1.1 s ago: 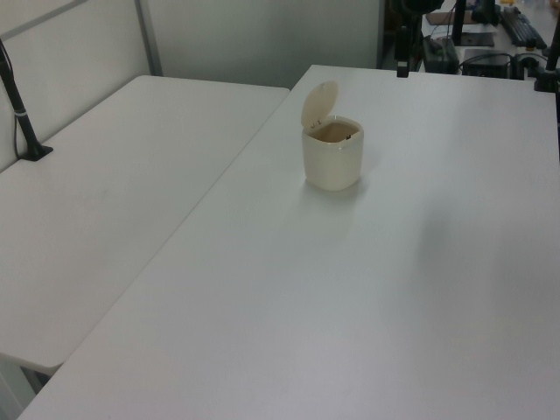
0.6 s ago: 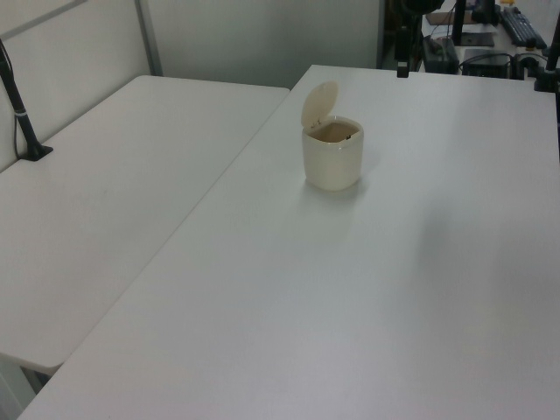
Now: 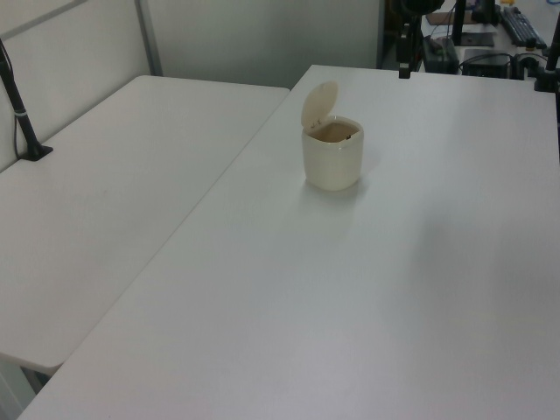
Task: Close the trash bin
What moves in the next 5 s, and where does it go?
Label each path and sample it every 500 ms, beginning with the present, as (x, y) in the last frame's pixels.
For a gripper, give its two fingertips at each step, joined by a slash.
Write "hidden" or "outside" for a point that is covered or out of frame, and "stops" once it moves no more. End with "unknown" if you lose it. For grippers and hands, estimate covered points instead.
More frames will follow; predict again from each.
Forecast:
cream trash bin lid: (319, 105) (319, 105) (319, 105) (319, 105) (319, 105) (319, 105) (324, 108) (330, 119) (332, 125) stops
gripper: (408, 67)/(404, 78) (406, 75)/(406, 75) (373, 69)/(373, 69) (337, 57)/(337, 58) (320, 58)/(320, 58) (317, 67)/(317, 67) (329, 90)/(328, 90) (342, 108)/(342, 108) (342, 122)/(342, 122) (343, 133)/(343, 134) (340, 129)/(340, 129)

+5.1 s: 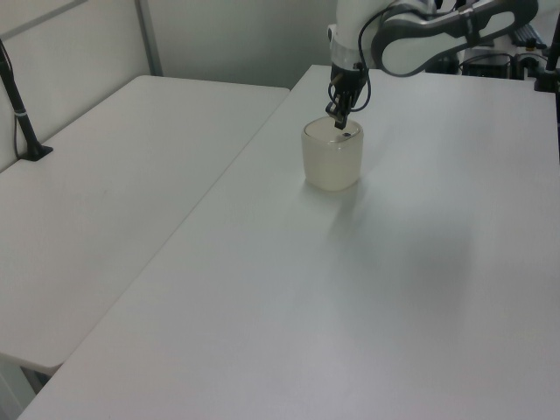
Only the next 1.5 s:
gripper: (340, 126)/(340, 127) (364, 104)/(364, 105) (388, 89)/(387, 90) (400, 77)/(395, 85)

